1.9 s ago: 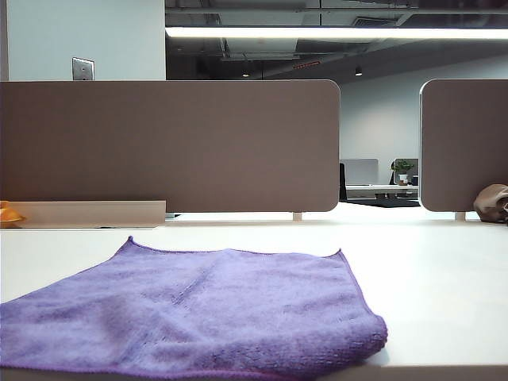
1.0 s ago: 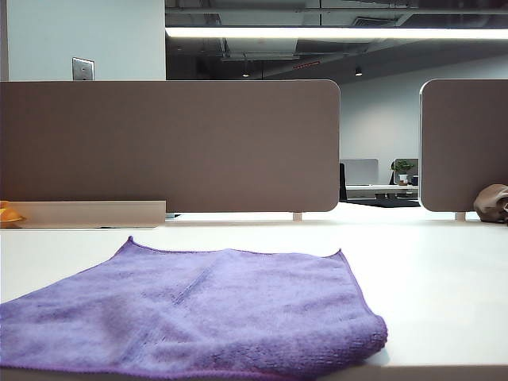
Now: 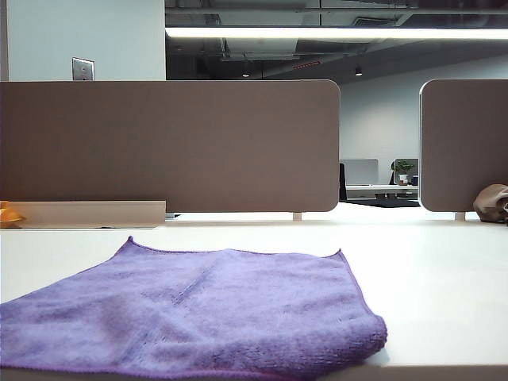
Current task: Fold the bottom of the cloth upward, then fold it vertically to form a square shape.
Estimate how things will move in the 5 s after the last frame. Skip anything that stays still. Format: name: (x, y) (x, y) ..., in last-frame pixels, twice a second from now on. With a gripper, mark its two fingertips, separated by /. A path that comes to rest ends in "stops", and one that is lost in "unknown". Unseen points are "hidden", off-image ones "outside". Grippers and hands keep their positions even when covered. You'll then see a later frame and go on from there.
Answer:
robot's left gripper: outside outside outside outside outside outside (2, 135)/(4, 133) outside outside outside outside
robot's right gripper: outside outside outside outside outside outside (370, 127)/(380, 139) (406, 236)/(434, 256) (381, 258)/(421, 283) (351, 277)/(391, 307) (348, 298)/(390, 332)

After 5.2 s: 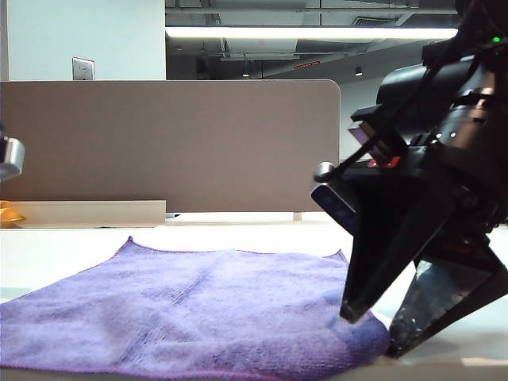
purple cloth: (197, 311) (191, 310) (187, 307) (188, 280) (202, 271) (213, 263) (211, 262) (209, 263) (209, 262) (212, 261) (223, 254)
robot's left gripper: outside outside outside (74, 210)/(79, 206) (54, 224)/(77, 207) outside outside outside/(22, 320) (3, 335)/(34, 311) outside/(18, 320) (24, 324)/(59, 296)
robot's right gripper: (349, 321)/(392, 354) (328, 314)/(347, 331) (310, 295)/(313, 298) (302, 229)/(304, 231) (308, 212)/(310, 215) (309, 208)/(311, 210) (307, 204)/(308, 207) (307, 204)/(308, 207) (306, 204)/(308, 206) (308, 200)/(310, 203) (320, 193)/(321, 196)

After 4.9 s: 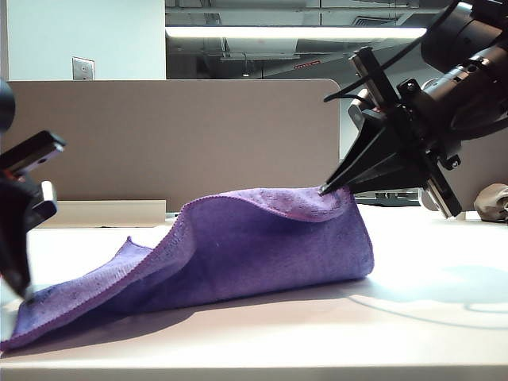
purple cloth: (223, 257) (227, 249) (245, 250) (247, 249) (249, 247) (251, 244) (253, 241) (259, 244) stops
robot's left gripper: (2, 337)/(38, 311) (31, 336)/(66, 311) (72, 292)/(100, 265) (85, 289)/(112, 265) (133, 267)/(157, 242) (148, 245)/(153, 241) (154, 222)/(158, 218) (130, 215)/(133, 211) (126, 215)/(130, 210) (107, 262)/(138, 226) (97, 275)/(131, 238)
robot's right gripper: (321, 195)/(323, 198) (307, 170)/(308, 172) (322, 183)/(324, 185) (315, 179)/(317, 181) (312, 177)/(314, 179) (310, 174)/(311, 177) (311, 174)/(312, 176) (326, 178)/(327, 180) (322, 190)/(323, 193) (317, 185)/(318, 187) (316, 184)/(317, 186)

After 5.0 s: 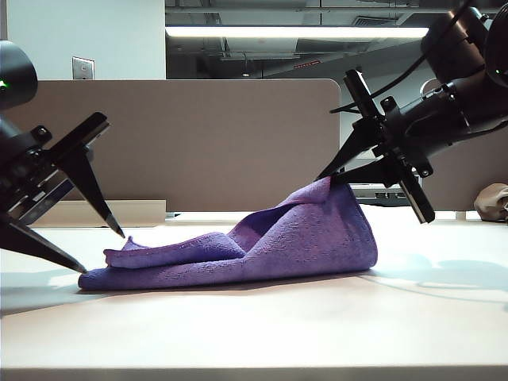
purple cloth: (260, 244) (260, 244) (259, 244) (252, 241) (247, 239) (238, 250) (231, 260) stops
robot's left gripper: (97, 275)/(131, 238) (105, 287)/(132, 257) (132, 260)/(138, 252) (150, 221)/(152, 218) (127, 211)/(128, 208) (137, 217)/(141, 208) (145, 204)/(149, 193) (139, 234)/(144, 224) (147, 225)/(148, 224) (137, 247)/(139, 244) (135, 249)/(136, 246)
robot's right gripper: (316, 184)/(317, 186) (314, 182)/(315, 185) (312, 181)/(314, 183) (313, 181)/(314, 183) (326, 184)/(327, 186) (321, 178)/(337, 207) (330, 174)/(347, 209) (327, 174)/(331, 180) (356, 205)/(375, 209) (318, 212)/(343, 217) (323, 226)/(350, 231)

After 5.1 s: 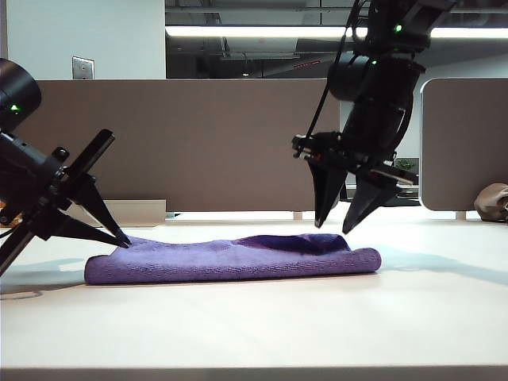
purple cloth: (231, 260) (234, 258) (235, 258) (235, 258) (235, 258) (235, 258) (236, 257) (251, 257) (249, 256) (237, 252) (221, 250)
robot's left gripper: (135, 248)/(136, 246) (135, 248)/(137, 245) (135, 248)/(137, 246) (135, 248)/(137, 246) (142, 239)/(143, 236) (145, 219)/(147, 216) (146, 193)/(147, 191) (136, 121)/(137, 118) (114, 73)/(116, 70) (89, 1)/outside outside
robot's right gripper: (319, 227)/(346, 233) (295, 221)/(322, 231) (310, 227)/(338, 235) (347, 237)/(382, 240) (349, 244)/(386, 250) (343, 252)/(373, 259) (354, 265)/(365, 267) (381, 246)/(383, 246) (343, 225)/(345, 224) (282, 206)/(284, 206) (207, 204)/(210, 205)

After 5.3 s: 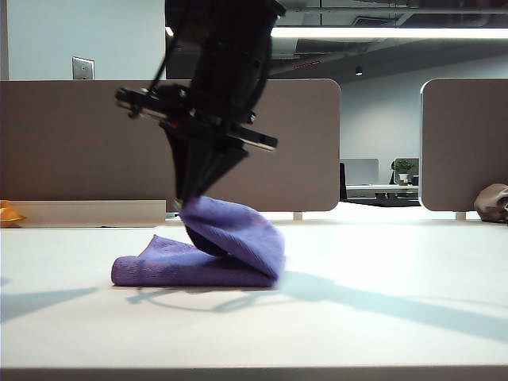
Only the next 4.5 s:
purple cloth: (211, 249) (187, 243) (166, 248) (150, 255) (146, 261) stops
robot's left gripper: outside outside outside outside outside (33, 78)/(39, 71) (68, 196)/(78, 187) (71, 194)/(81, 186) (71, 195)/(81, 186) (67, 199)/(77, 191)
robot's right gripper: (179, 209)/(181, 210) (150, 158)/(152, 159) (92, 188)/(95, 189) (50, 181)/(78, 194) (133, 183)/(170, 194) (200, 163)/(234, 175) (205, 165)/(231, 178) (192, 203)/(226, 218) (201, 236)/(242, 251) (172, 245)/(212, 265)

